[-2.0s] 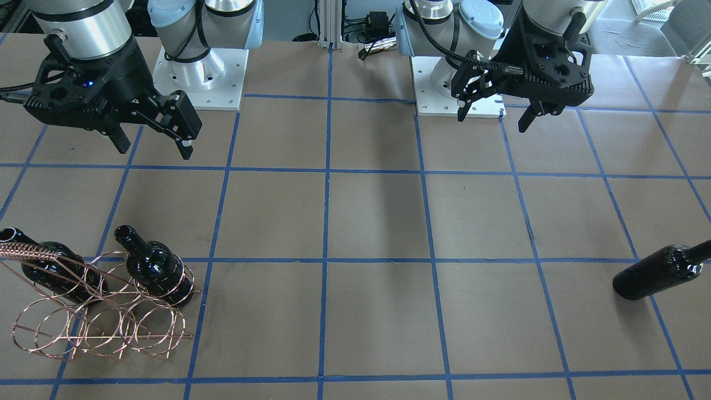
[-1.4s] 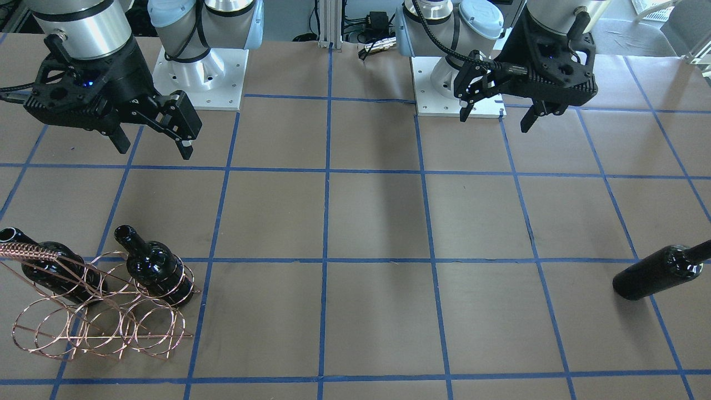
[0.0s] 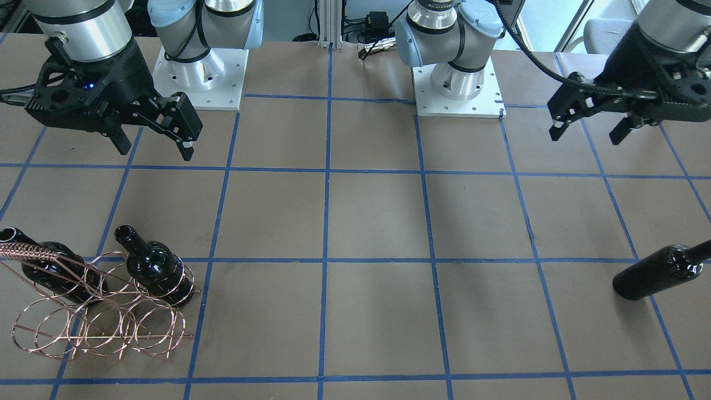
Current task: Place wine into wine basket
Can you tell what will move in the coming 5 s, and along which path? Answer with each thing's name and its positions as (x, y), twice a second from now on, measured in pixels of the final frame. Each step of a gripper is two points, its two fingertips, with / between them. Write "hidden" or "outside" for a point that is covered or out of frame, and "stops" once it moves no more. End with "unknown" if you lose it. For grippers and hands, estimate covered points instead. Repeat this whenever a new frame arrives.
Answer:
dark wine bottle: (664, 269) (664, 269) (664, 269) (664, 269) (664, 269) (664, 269) (664, 269) (664, 269) (664, 267) (655, 267) (607, 263)
robot's left gripper: (608, 141)/(552, 137) (703, 168)/(646, 161) outside/(695, 193) outside/(707, 232) outside/(690, 245) outside/(685, 244) outside/(689, 247) outside/(691, 249) outside/(694, 247) (708, 245)/(690, 243) (640, 240)/(622, 240)

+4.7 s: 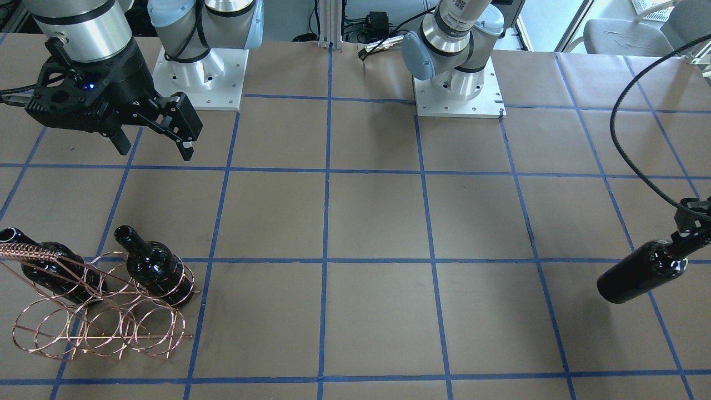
dark wine bottle: (648, 268) (570, 258) (502, 241) (454, 210) (424, 189) (421, 183) (419, 177) stops
robot's left gripper: (685, 243)/(666, 242) (590, 232)/(571, 232) (495, 198)/(478, 199) (449, 171)/(433, 172) (442, 163)/(427, 163) (441, 157)/(425, 158) (440, 157)/(425, 158) (449, 150)/(418, 151) (477, 133)/(429, 135) (544, 132)/(491, 135) (577, 128)/(523, 133)
robot's right gripper: (186, 154)/(128, 148) (186, 154)/(127, 148) (186, 154)/(127, 148) (186, 154)/(127, 148) (186, 154)/(127, 148) (186, 154)/(127, 147) (185, 153)/(127, 146) (185, 155)/(126, 148) (194, 152)/(135, 146) (278, 146)/(221, 144) (378, 141)/(324, 137)

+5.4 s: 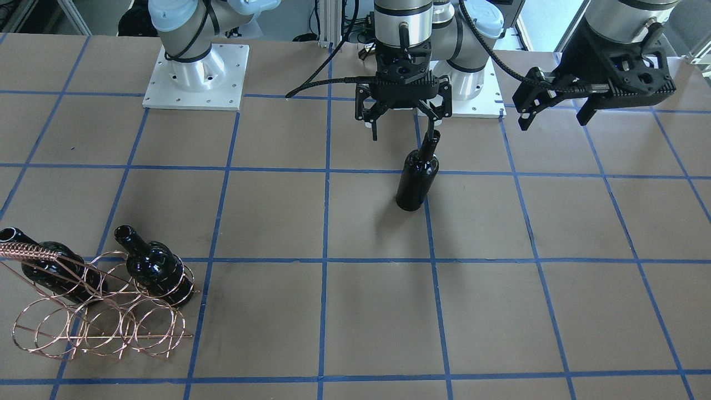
dark wine bottle: (418, 173) (418, 173) (418, 173) (418, 173) (418, 173) (418, 173) (416, 171) (412, 167) (394, 160) (314, 143) (242, 145)
robot's left gripper: (578, 122)/(524, 127) (577, 119)/(525, 124) (578, 120)/(526, 125) (577, 120)/(526, 125) (577, 121)/(525, 125) (576, 120)/(525, 125) (580, 120)/(528, 125) (580, 120)/(528, 125) (574, 122)/(522, 126) (555, 123)/(504, 126) (529, 125)/(476, 126)
robot's right gripper: (426, 138)/(376, 139) (448, 134)/(400, 139) (445, 131)/(400, 136) (445, 133)/(400, 138) (446, 143)/(402, 146) (440, 148)/(411, 150) (435, 148)/(419, 149) (435, 144)/(419, 145) (415, 132)/(398, 133) (334, 111)/(317, 113) (228, 109)/(210, 113)

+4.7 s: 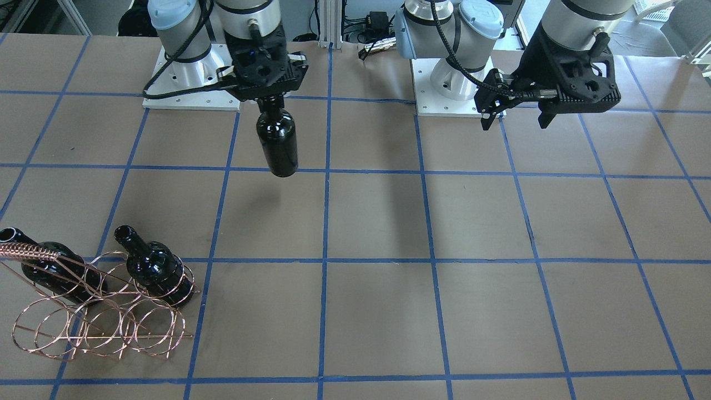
dark wine bottle: (276, 134) (211, 154) (147, 173) (95, 194) (88, 219) (80, 244) (83, 256) (91, 261) (96, 264) (102, 267) (103, 268)
robot's left gripper: (540, 125)/(487, 127) (523, 127)/(470, 127) (515, 129)/(463, 126) (522, 127)/(469, 126) stops
robot's right gripper: (282, 105)/(264, 109) (189, 114)/(170, 120) (120, 124)/(99, 130) (69, 153)/(44, 160) (38, 195)/(11, 202) (43, 209)/(16, 216) (53, 215)/(28, 223) (60, 223)/(37, 231) (63, 223)/(37, 231) (71, 209)/(24, 222) (97, 147)/(47, 159)

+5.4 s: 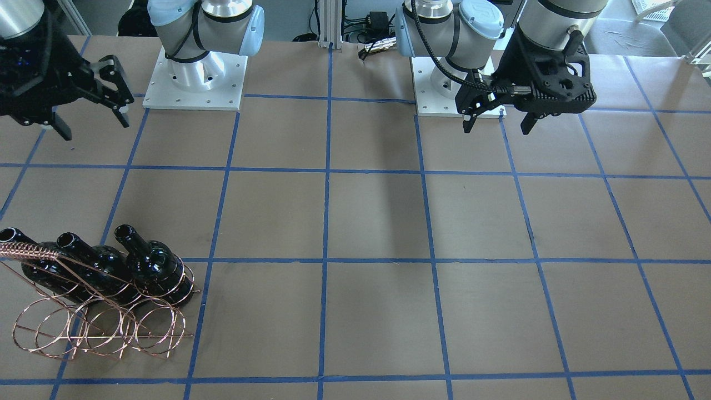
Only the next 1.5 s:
robot's right gripper: (141, 106)/(81, 116) (156, 105)/(93, 111) (155, 117)/(90, 123) (155, 119)/(90, 119)

